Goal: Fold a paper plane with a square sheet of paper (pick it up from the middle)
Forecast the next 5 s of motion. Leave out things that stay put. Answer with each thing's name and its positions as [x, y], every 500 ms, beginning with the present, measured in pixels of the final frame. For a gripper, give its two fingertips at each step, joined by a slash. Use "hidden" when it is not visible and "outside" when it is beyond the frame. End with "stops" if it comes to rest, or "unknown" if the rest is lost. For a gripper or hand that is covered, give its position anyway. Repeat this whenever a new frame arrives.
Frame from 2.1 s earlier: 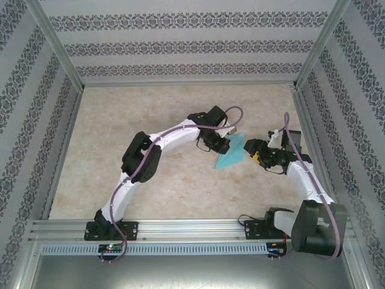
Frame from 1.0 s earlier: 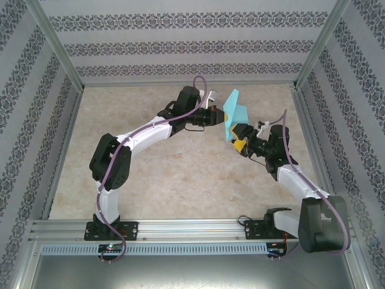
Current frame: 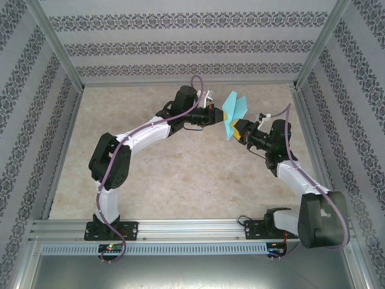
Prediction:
light blue folded paper: [234, 112] [233, 112] [231, 111] [229, 108] [226, 103] [225, 102] [224, 103] [215, 111] [188, 126] [197, 145] [205, 158]
robot's left gripper: [226, 118]/[226, 118] [224, 120]/[227, 119] [220, 119]/[227, 117] [217, 125]/[224, 120] [222, 116]/[225, 112] [224, 114]/[225, 112] [224, 114]/[224, 114] [214, 119]/[215, 119] [177, 128]/[178, 128] [188, 154]/[190, 156] [199, 164]/[204, 170]
robot's right gripper: [230, 124]/[230, 127] [229, 126]/[229, 126] [228, 125]/[228, 125] [226, 123]/[226, 123] [225, 119]/[225, 119] [223, 120]/[223, 120] [224, 120]/[224, 120] [226, 123]/[228, 130] [233, 127]/[241, 135] [236, 129]/[244, 137] [236, 130]/[244, 138]

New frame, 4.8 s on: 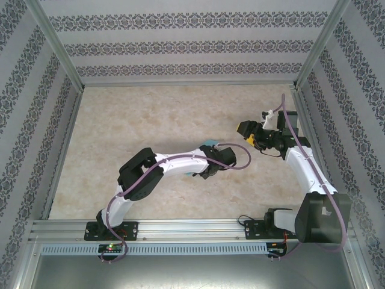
light blue folded paper: [203, 157] [208, 160] [212, 162] [212, 162] [212, 162] [214, 163] [218, 166] [222, 167] [224, 167] stops
robot's left gripper: [195, 161]/[199, 165] [202, 167]/[209, 175] [198, 170]/[207, 177] [171, 157]/[181, 158] [172, 160]/[182, 160] [178, 164]/[187, 164] [196, 167]/[202, 168] [211, 171]/[215, 172] [213, 175]/[216, 176] stops
robot's right gripper: [236, 130]/[244, 138] [236, 130]/[244, 138] [232, 140]/[238, 146] [206, 158]/[210, 160] [195, 162]/[198, 163] [203, 168]/[207, 168] [213, 173]/[216, 173] [219, 174]/[221, 175] [220, 173]/[220, 174] [223, 170]/[224, 171] [224, 172]/[225, 173]

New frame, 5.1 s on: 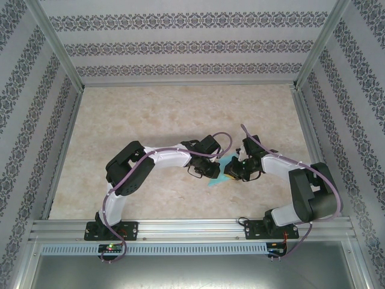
light blue folded paper: [226, 167] [226, 166] [226, 165] [227, 164] [228, 164] [229, 164] [228, 164] [221, 164] stops
robot's left gripper: [214, 175]/[216, 176] [214, 175]/[216, 176] [212, 173]/[217, 175] [210, 166]/[218, 167] [217, 163]/[224, 163] [221, 162]/[227, 161] [223, 164]/[223, 164] [213, 165]/[213, 165] [212, 168]/[212, 168] [212, 168]/[213, 168] [212, 167]/[215, 167]
robot's right gripper: [224, 174]/[225, 175] [225, 177]/[226, 178] [226, 176]/[227, 177] [228, 174]/[229, 175] [231, 174]/[231, 174] [231, 173]/[231, 174] [229, 171]/[230, 172] [222, 167]/[224, 168] [222, 166]/[223, 167] [221, 174]/[222, 175] [222, 174]/[222, 174]

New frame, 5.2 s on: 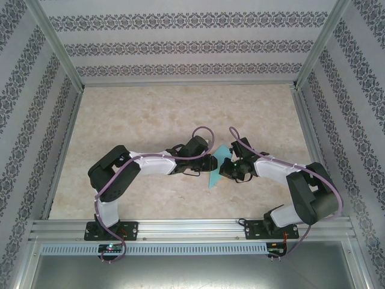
light blue folded paper: [220, 163] [221, 163] [221, 163] [222, 163] [222, 163] [223, 164] [225, 165] [228, 166] stops
robot's left gripper: [212, 165]/[216, 165] [211, 168]/[214, 168] [215, 169]/[216, 169] [214, 169]/[214, 169] [211, 169]/[212, 170] [213, 171]/[214, 171] [218, 172]/[219, 173] [219, 173]/[220, 173] stops
robot's right gripper: [221, 173]/[222, 174] [222, 172]/[223, 173] [222, 172]/[223, 173] [223, 172]/[223, 172] [223, 172]/[223, 172] [222, 172]/[223, 172] [222, 172]/[222, 172] [225, 172]/[225, 172] [231, 174]/[231, 174] [231, 175]/[232, 175] [229, 173]/[229, 173]

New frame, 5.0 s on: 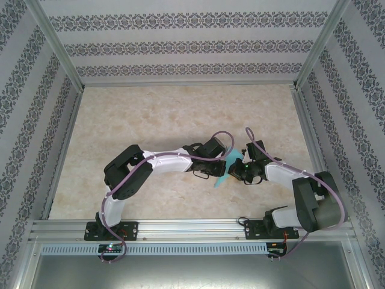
light blue folded paper: [229, 165] [228, 164] [228, 164] [229, 164] [230, 164] [231, 164] [232, 164] [233, 164] [235, 164] stops
robot's left gripper: [222, 172]/[223, 172] [223, 173]/[224, 173] [222, 173]/[224, 174] [223, 174]/[226, 174] [223, 175]/[226, 176] [223, 175]/[227, 176] [224, 175]/[228, 176] [224, 175]/[228, 177] [217, 177]/[221, 179] [215, 181]/[220, 184] [216, 181]/[219, 183]
robot's right gripper: [229, 173]/[229, 173] [227, 172]/[228, 172] [227, 172]/[227, 172] [229, 173]/[229, 173] [235, 172]/[236, 173] [233, 167]/[236, 170] [232, 168]/[233, 169] [236, 172]/[236, 172] stops

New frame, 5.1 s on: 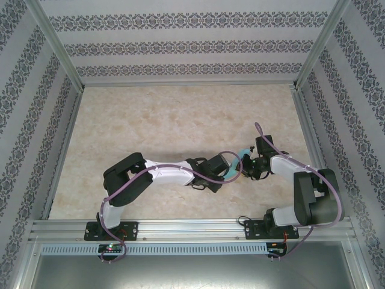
robot's left gripper: [216, 181]/[219, 183] [216, 181]/[218, 183] [217, 180]/[219, 183] [218, 179]/[220, 182] [220, 180]/[223, 184] [225, 173]/[226, 173] [228, 176]/[228, 176] stops
robot's right gripper: [237, 170]/[237, 170] [237, 168]/[237, 168] [238, 168]/[238, 168] [239, 169]/[239, 169] [239, 169]/[240, 169] [240, 169]/[240, 169] [240, 169]/[240, 169] [240, 169]/[240, 169] [239, 166]/[243, 168] [240, 167]/[241, 167] [233, 163]/[233, 163]

